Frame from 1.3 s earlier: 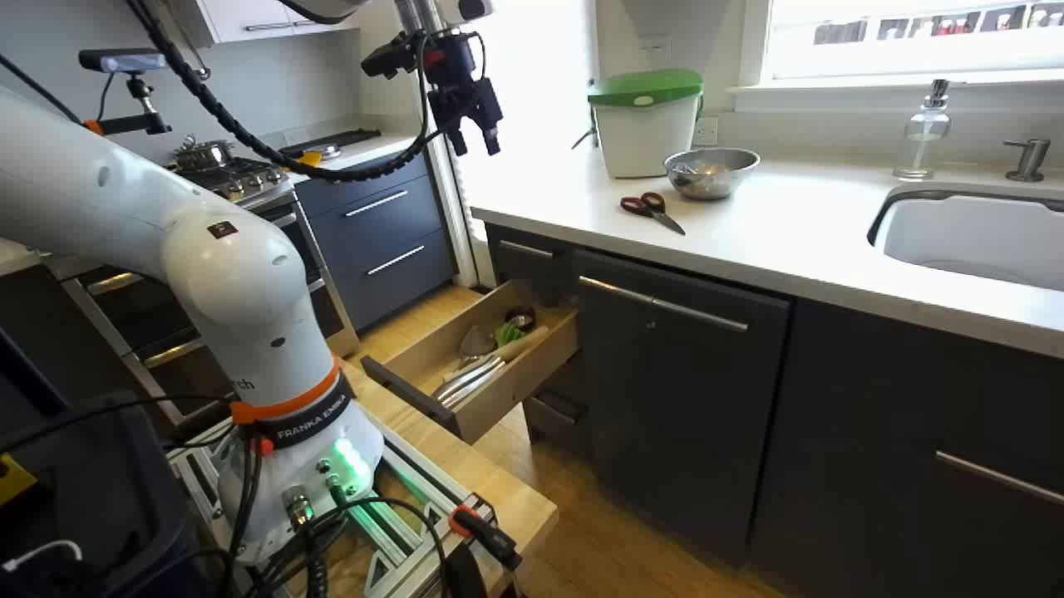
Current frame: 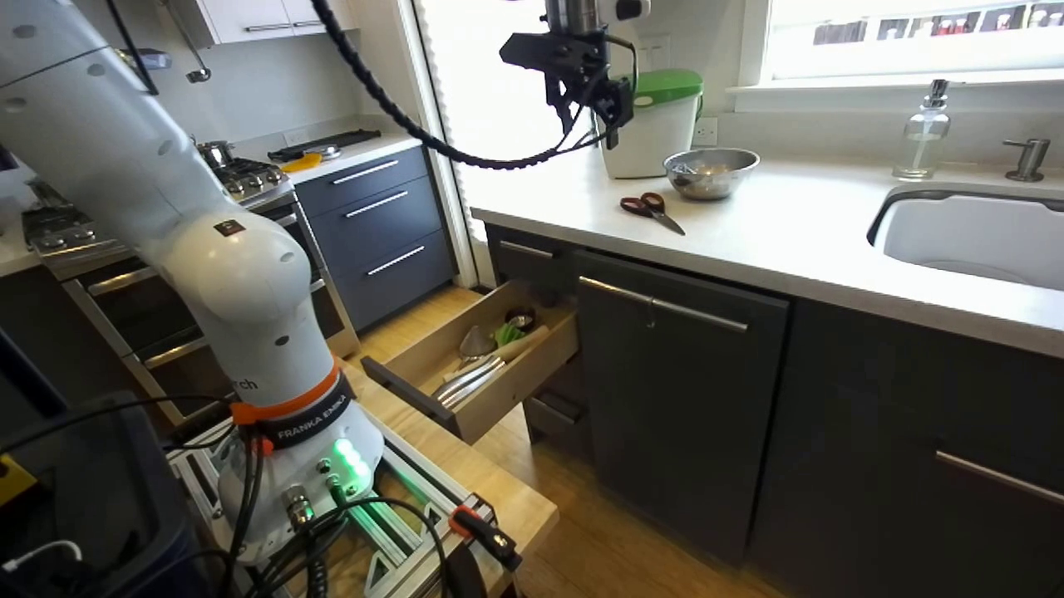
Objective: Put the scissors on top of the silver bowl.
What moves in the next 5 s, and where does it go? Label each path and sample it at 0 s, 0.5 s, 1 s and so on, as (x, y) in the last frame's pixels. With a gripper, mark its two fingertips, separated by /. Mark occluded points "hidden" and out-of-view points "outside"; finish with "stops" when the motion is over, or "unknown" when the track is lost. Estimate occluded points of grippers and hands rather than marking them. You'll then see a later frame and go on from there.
gripper: (612, 147)/(570, 135) (641, 164)/(599, 157) (641, 163)/(596, 160) (682, 186)/(635, 192) (681, 183)/(637, 192) (646, 175)/(608, 185) (645, 188)/(614, 195) (662, 187)/(639, 193) (659, 193)/(637, 199) (656, 203)/(637, 207) (639, 197)/(628, 200)

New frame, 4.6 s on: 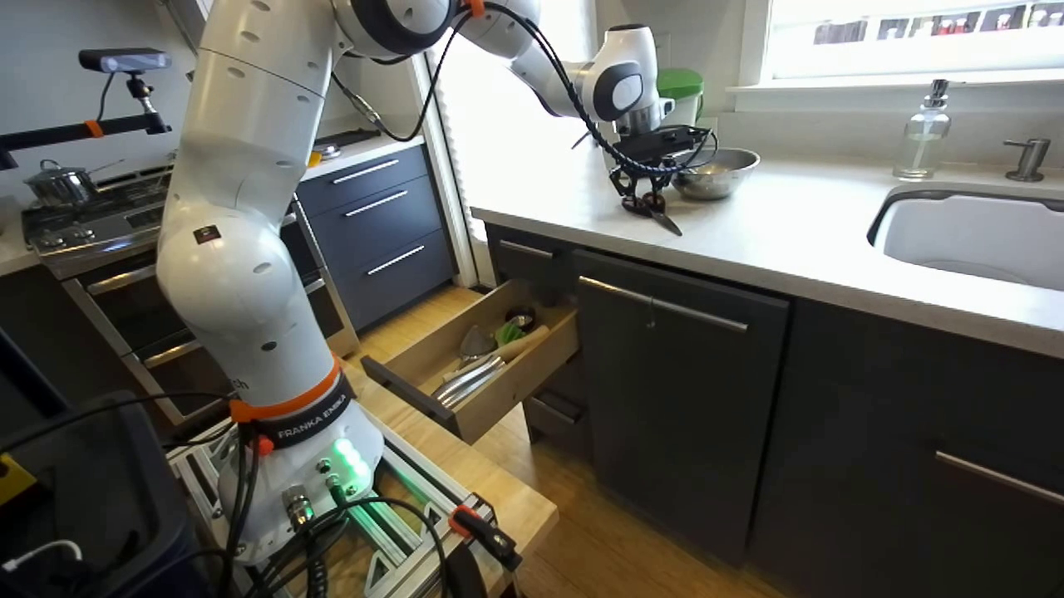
red and black scissors: (650, 209) (642, 187) (635, 165) (634, 143) (664, 116) (691, 119) (718, 127) (701, 128) (703, 133) (711, 139) (714, 150)
gripper: (655, 204)/(637, 208) (632, 189)/(620, 193) (591, 165)/(581, 169) (627, 109)/(618, 115) (656, 94)/(648, 100) (663, 90)/(659, 94) (704, 116)/(706, 119) (691, 123)/(695, 124) (694, 128)/(697, 128) (700, 135)/(702, 133) (693, 146)/(696, 142)

